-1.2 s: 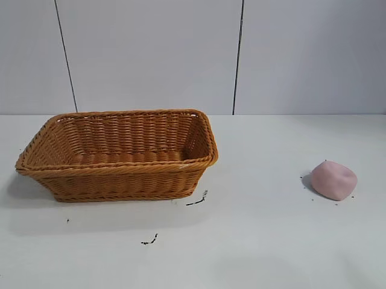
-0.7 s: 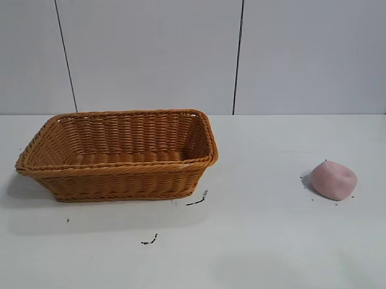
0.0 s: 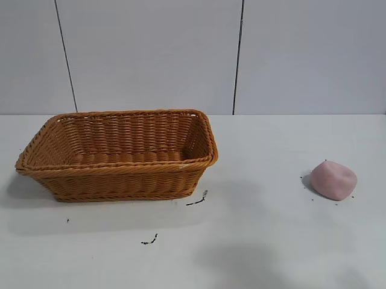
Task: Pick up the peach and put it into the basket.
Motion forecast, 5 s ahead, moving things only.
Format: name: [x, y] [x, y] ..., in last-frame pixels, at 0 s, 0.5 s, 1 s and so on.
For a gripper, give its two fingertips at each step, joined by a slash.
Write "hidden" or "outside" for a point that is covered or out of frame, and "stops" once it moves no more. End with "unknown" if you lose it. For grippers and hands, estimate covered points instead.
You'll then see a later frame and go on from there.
pink peach: [334, 180] [334, 180] [334, 180] [334, 180] [334, 180] [334, 178] [334, 121] [277, 65] [229, 77] [194, 111] [158, 146]
black robot gripper: outside [374, 134]/[385, 134] [320, 162]/[380, 162] [304, 177]/[362, 179] [306, 178]/[361, 179] [321, 180]/[353, 176] [330, 125]/[348, 114] [274, 69]/[292, 55] [220, 66]/[246, 53] [178, 82]/[215, 69] [135, 97]/[184, 86]

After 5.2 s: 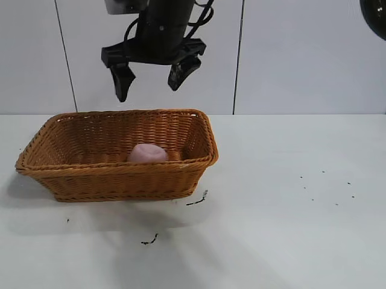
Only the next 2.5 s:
black robot gripper: [122, 102]/[174, 91] [236, 87]/[282, 81] [287, 84]/[336, 85] outside outside outside

